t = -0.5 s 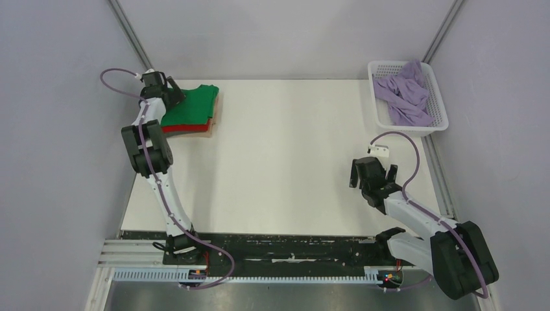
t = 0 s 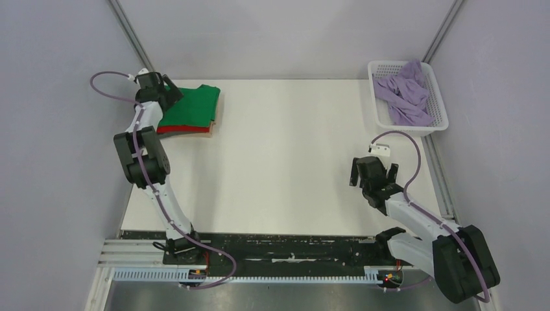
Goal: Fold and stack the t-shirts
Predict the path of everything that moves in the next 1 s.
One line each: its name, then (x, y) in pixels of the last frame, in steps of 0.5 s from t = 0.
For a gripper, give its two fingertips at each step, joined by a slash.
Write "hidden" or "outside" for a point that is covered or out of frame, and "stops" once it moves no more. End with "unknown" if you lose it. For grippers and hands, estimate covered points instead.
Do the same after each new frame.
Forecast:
robot's left gripper: (165, 108)/(181, 95) (204, 106)/(223, 94) (234, 178)/(255, 173)

